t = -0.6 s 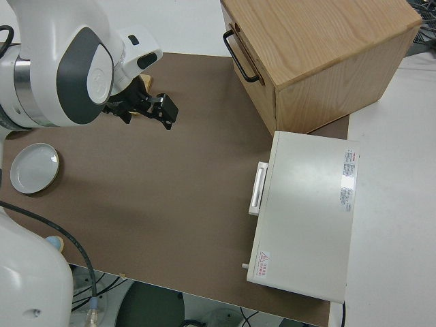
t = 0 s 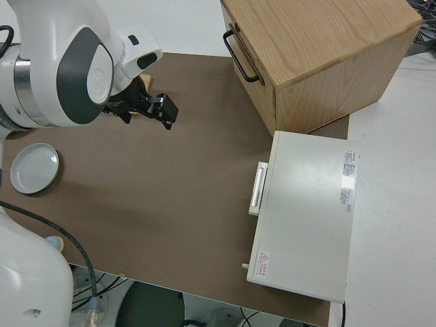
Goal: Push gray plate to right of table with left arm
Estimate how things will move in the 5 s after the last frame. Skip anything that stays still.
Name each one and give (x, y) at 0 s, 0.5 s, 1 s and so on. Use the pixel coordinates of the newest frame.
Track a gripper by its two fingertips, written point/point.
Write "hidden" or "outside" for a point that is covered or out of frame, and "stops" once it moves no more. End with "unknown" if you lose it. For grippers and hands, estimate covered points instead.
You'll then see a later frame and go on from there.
gray plate: (35, 168) (35, 168) (35, 168) (35, 168) (35, 168) (35, 168) (35, 168) (35, 168) (35, 168) (43, 171) (53, 175)
left gripper: outside outside outside outside outside outside (13, 168)/(9, 170) (15, 170)/(12, 172) (17, 172)/(14, 175) (25, 175)/(22, 178) (35, 178)/(33, 181)

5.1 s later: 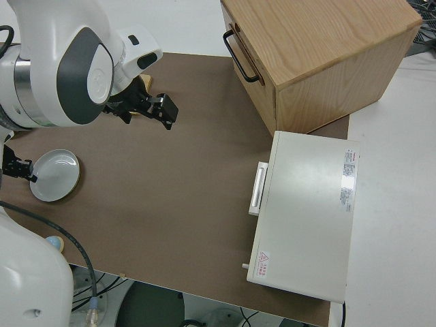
gray plate: (54, 175) (79, 183) (96, 188) (109, 192) (122, 196) (133, 196) (144, 194) stops
left gripper: (37, 178)/(34, 182) (60, 188)/(58, 192) (76, 194)/(74, 198) (88, 198)/(86, 202) (100, 203)/(98, 206) (111, 203)/(109, 207) (122, 202)/(120, 206) (100, 184)/(88, 192) (74, 163)/(49, 177) outside outside

